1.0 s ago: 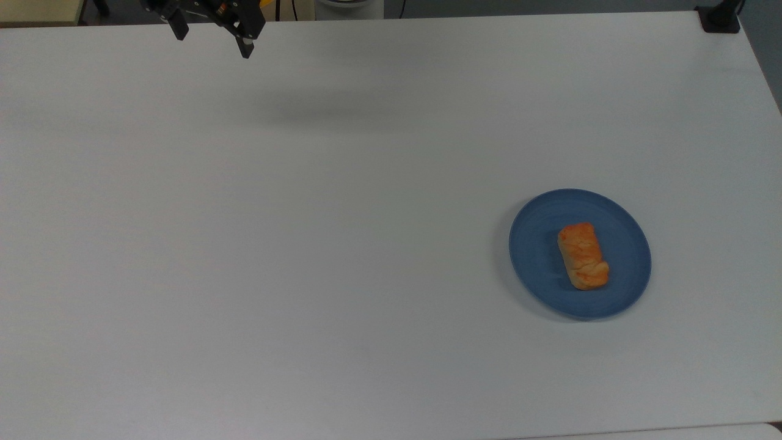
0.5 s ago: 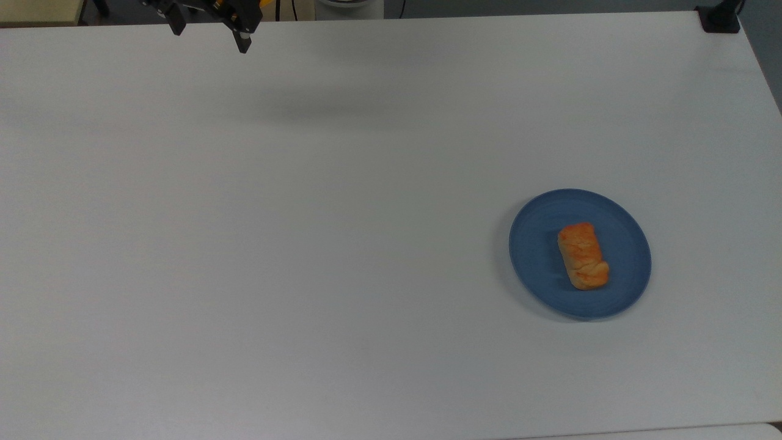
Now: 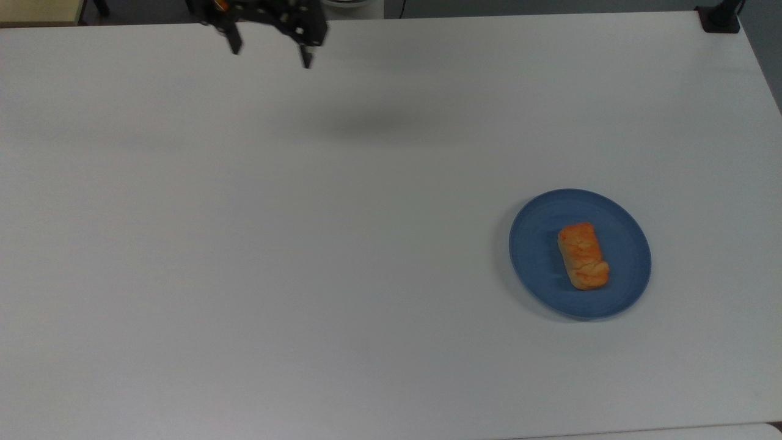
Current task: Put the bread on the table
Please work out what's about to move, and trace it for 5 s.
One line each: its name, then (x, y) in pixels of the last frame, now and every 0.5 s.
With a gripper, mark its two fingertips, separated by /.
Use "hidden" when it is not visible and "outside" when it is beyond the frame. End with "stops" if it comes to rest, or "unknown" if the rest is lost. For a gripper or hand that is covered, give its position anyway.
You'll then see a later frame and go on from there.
golden-brown bread roll: (584, 255) (584, 255) (584, 255) (584, 255) (584, 255) (588, 260) (590, 262) (586, 234) (493, 165) (361, 116) (303, 111)
gripper: (242, 51)/(305, 64) (425, 129)/(494, 134) (520, 214)/(583, 217) (545, 239)/(603, 238) (557, 249)/(613, 246) (566, 259)/(596, 257) (578, 263)/(589, 262) (579, 238)/(591, 237) (484, 165)/(496, 166) (353, 111)/(364, 112) (292, 103)/(302, 104)

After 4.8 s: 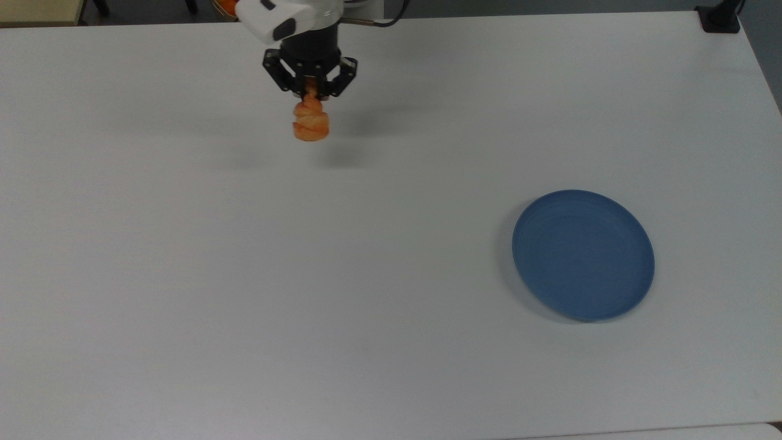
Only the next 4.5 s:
golden-brown bread roll: (312, 112) (292, 110) (299, 118) (300, 120) (300, 123) (298, 121) (295, 116) stops
gripper: (309, 108)/(319, 109) (287, 102)/(297, 103) (295, 111)/(304, 111) (296, 113)/(306, 114) (300, 121)/(311, 122) (280, 119)/(326, 120) (280, 112)/(327, 113) (279, 109)/(327, 116) (255, 88)/(310, 98) (231, 28)/(295, 38)

